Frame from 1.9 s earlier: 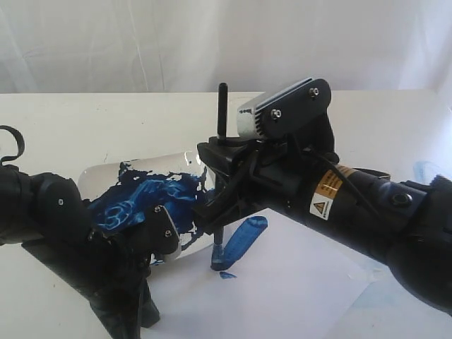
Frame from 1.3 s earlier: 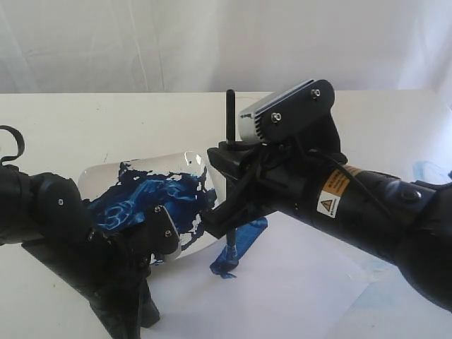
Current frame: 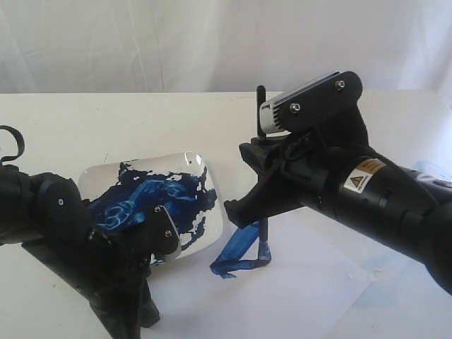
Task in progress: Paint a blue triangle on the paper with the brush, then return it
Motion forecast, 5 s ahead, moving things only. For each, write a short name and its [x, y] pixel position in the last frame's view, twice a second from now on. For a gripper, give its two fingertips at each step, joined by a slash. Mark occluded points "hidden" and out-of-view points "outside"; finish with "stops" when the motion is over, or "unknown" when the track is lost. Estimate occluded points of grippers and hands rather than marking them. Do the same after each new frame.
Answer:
black paintbrush: [263, 174] [269, 175] [287, 169] [296, 138] [292, 122] [277, 124] [274, 124] [282, 129] [295, 132] [288, 138] [293, 141]
robot's right gripper: [243, 150]/[251, 145] [250, 151]/[257, 147] [267, 143]/[275, 139] [307, 107]/[316, 103] [275, 98]/[284, 95] [266, 101]/[274, 99] [265, 104]/[273, 103] [280, 91]/[288, 91] [293, 95]/[302, 95] [291, 97]/[300, 98] [287, 103]/[295, 103]

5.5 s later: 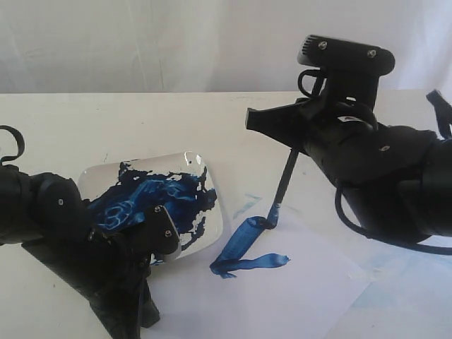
black paintbrush: [297, 143] [303, 148] [316, 155] [330, 164] [334, 166] [323, 161] [320, 161] [317, 161] [322, 156] [335, 138] [370, 118]
robot's left gripper: [181, 267]/[182, 269] [181, 267]/[182, 269] [181, 267]/[182, 269] [181, 267]/[182, 269] [181, 267]/[182, 270] [181, 267]/[182, 270] [181, 267]/[182, 270] [181, 267]/[182, 270] [181, 267]/[182, 270] [181, 268]/[182, 271] [191, 259]/[193, 262]
robot's right gripper: [299, 111]/[307, 112] [305, 116]/[313, 117] [317, 122]/[326, 122] [331, 128]/[341, 129] [338, 129]/[347, 130] [314, 125]/[323, 126] [305, 123]/[313, 123] [317, 123]/[326, 123] [324, 121]/[333, 121] [332, 98]/[342, 100] [372, 77]/[382, 78]

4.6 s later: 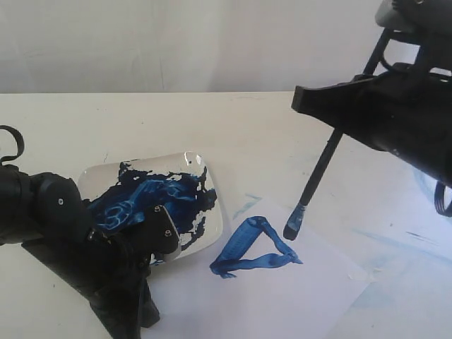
black paintbrush: [339, 131] [377, 114] [330, 99] [210, 88] [177, 136] [175, 171] [179, 178] [182, 185] [184, 193] stops
robot's left gripper: [181, 268]/[182, 271] [191, 239]/[193, 241] [11, 73]/[14, 76] [20, 84]/[24, 87] [20, 79]/[24, 82] [20, 79]/[24, 82] [20, 79]/[24, 82] [21, 79]/[24, 81] [21, 78]/[24, 80] stops
robot's right gripper: [340, 93]/[350, 94] [376, 76]/[387, 78] [335, 60]/[344, 64] [235, 32]/[241, 37] [216, 97]/[219, 102] [208, 137]/[211, 143] [214, 152]/[217, 157] [216, 152]/[220, 157] [218, 168]/[221, 173] [212, 162]/[222, 180] [217, 145]/[237, 160]

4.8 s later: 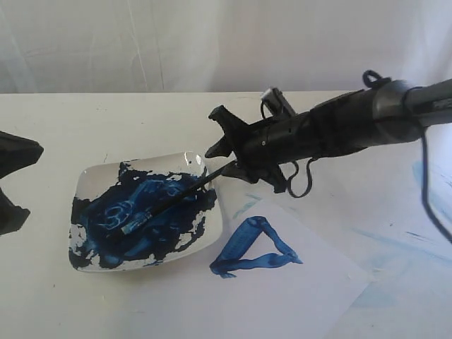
robot's left gripper: [21, 77]/[25, 79] [22, 78]/[26, 80] [26, 95]/[29, 98] stops
robot's right gripper: [207, 154]/[224, 172] [234, 144]/[237, 145] [352, 60]/[352, 60] [356, 58]/[356, 58] outside outside outside outside outside outside outside

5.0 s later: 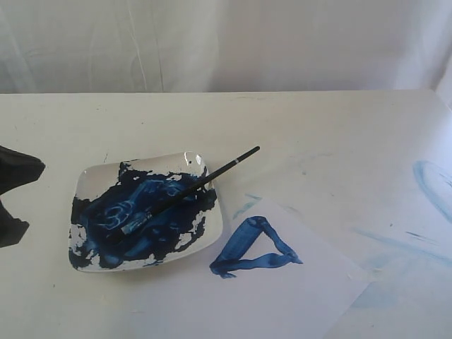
robot's left gripper: [26, 96]/[29, 99] [26, 96]/[29, 99] [26, 96]/[29, 99] [26, 96]/[29, 99] outside outside outside outside outside outside outside

